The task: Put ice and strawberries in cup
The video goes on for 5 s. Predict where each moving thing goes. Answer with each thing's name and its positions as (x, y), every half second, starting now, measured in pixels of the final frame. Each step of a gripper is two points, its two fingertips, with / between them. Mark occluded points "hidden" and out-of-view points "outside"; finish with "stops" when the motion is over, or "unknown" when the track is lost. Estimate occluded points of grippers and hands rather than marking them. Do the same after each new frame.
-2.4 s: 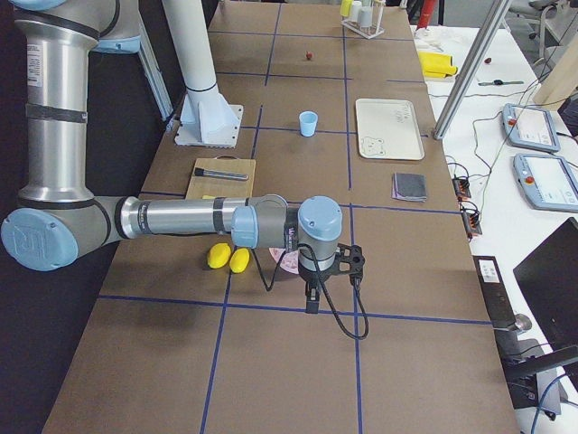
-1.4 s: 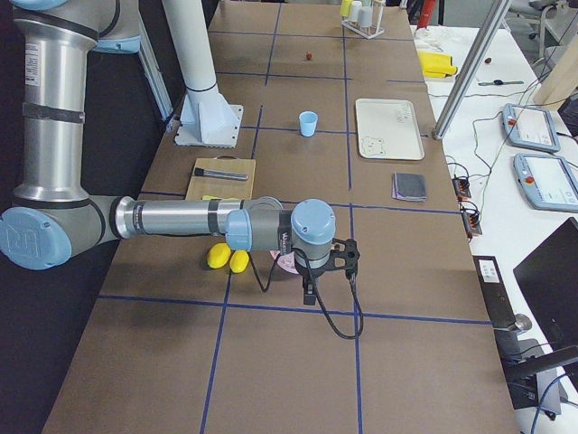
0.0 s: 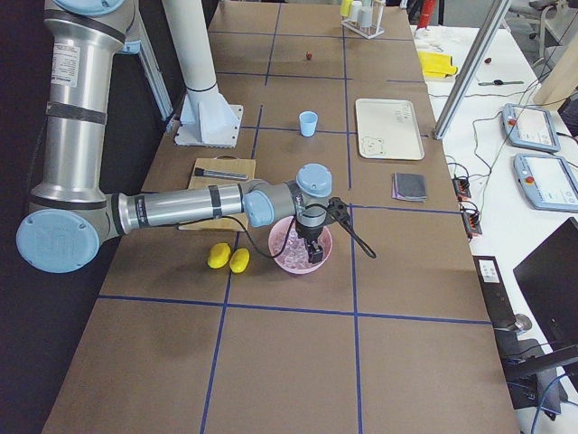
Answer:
clear ice cube: (307, 257) (307, 257) (307, 257) (307, 254) (308, 248) (309, 243) (309, 220) (308, 179) (307, 137) (307, 112) hidden
right gripper: (314, 262)/(311, 254) (312, 262)/(308, 254) (310, 262)/(306, 254) (309, 259)/(306, 251) (310, 252)/(307, 246) (310, 245)/(307, 241) (310, 222)/(308, 219) (309, 180)/(308, 177) (308, 138)/(307, 135) (307, 114)/(307, 111) (306, 117)/(306, 113)

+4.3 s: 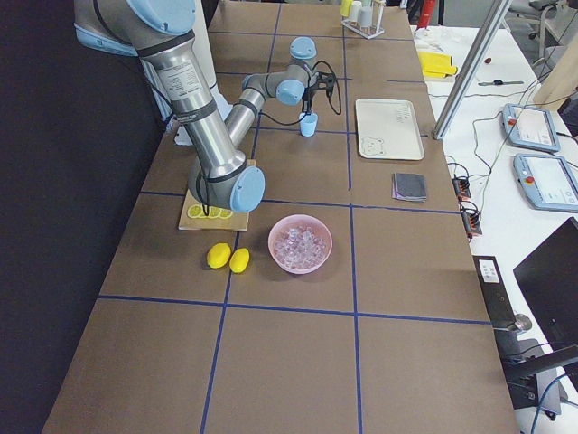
right gripper: (307, 113)/(307, 110) (306, 116)/(306, 112) (307, 118)/(307, 114) (310, 120)/(310, 116) (316, 140)/(315, 135) (315, 170)/(314, 164) (309, 200)/(307, 195) (304, 229)/(301, 223) (306, 237)/(302, 229) stops

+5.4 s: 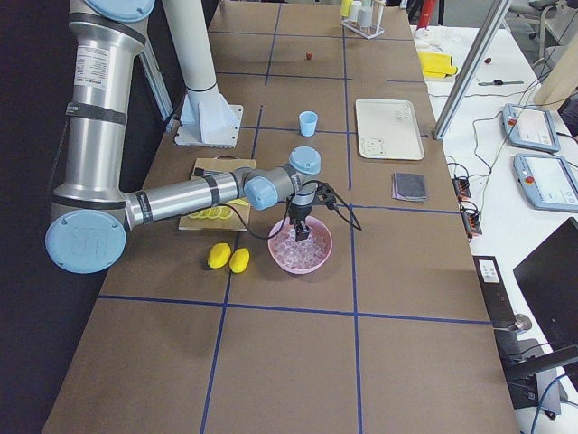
clear ice cube: (297, 239) (297, 239) (298, 233) (301, 216) (304, 191) (304, 151) (304, 112) hidden hidden hidden hidden
right gripper: (301, 240)/(298, 233) (299, 240)/(297, 235) (299, 235)/(297, 231) (302, 217)/(301, 214) (304, 191)/(303, 188) (304, 152)/(304, 149) (304, 113)/(304, 110) (304, 112)/(304, 109) (304, 115)/(304, 112) (303, 118)/(303, 114) (315, 132)/(314, 127)

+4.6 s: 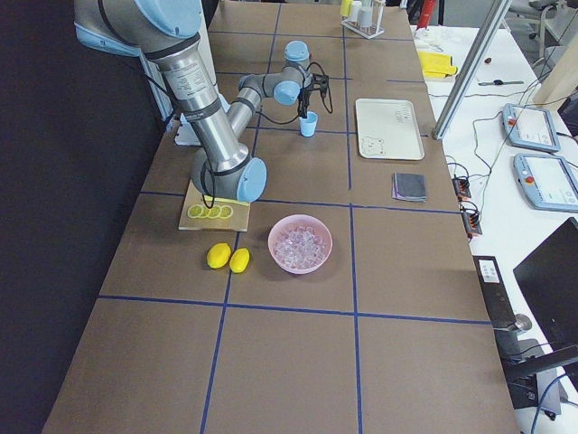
clear ice cube: (309, 241) (309, 241) (309, 241) (309, 241) (309, 241) (309, 241) (309, 241) (309, 241) (310, 232) (315, 199) (320, 166)
right gripper: (303, 118)/(303, 114) (316, 134)/(316, 129) (329, 152)/(328, 147) (330, 202)/(326, 196) (326, 226)/(320, 220) (323, 235)/(316, 229) (321, 240)/(313, 234) (316, 242)/(310, 237) (312, 234)/(308, 231) (316, 200)/(314, 197) (320, 167)/(319, 164)

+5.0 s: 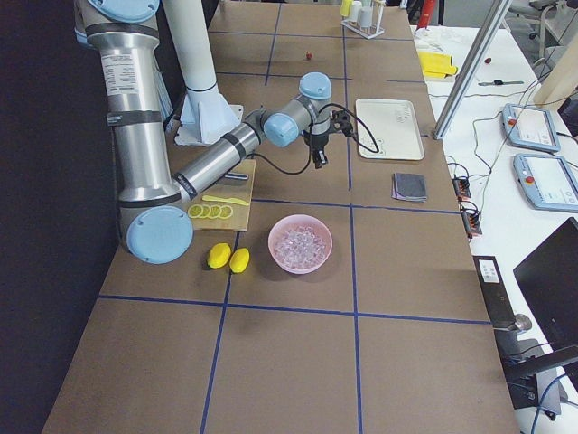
clear ice cube: (320, 166) (315, 140) (310, 116) hidden hidden hidden hidden hidden hidden hidden hidden
right gripper: (321, 167)/(319, 165) (315, 141)/(314, 138) (310, 116)/(310, 113) (316, 122)/(316, 118) (321, 128)/(321, 123) (327, 134)/(327, 129) (331, 164)/(330, 157) (335, 193)/(333, 186) (337, 207)/(334, 200) stops
left gripper: outside outside outside outside outside (320, 29)/(320, 25) (316, 41)/(316, 37) (312, 53)/(312, 49) (309, 58)/(309, 55) stops

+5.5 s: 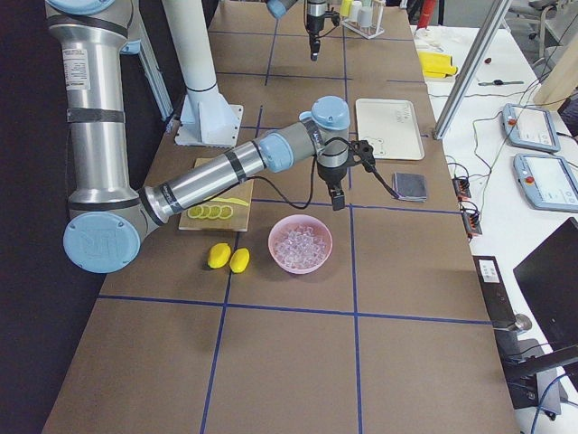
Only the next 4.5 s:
right gripper: (338, 210)/(335, 203) (337, 210)/(335, 203) (337, 210)/(334, 203) (337, 211)/(334, 203) (340, 227)/(337, 219) (343, 243)/(339, 235) (341, 268)/(337, 259) (335, 302)/(331, 293) (333, 308)/(329, 299) (332, 308)/(329, 299)
left gripper: (314, 61)/(314, 57) (312, 77)/(312, 74) (311, 94)/(311, 91) (309, 111)/(309, 108) (313, 85)/(313, 82) (318, 57)/(318, 53) (321, 42)/(321, 38) outside outside outside

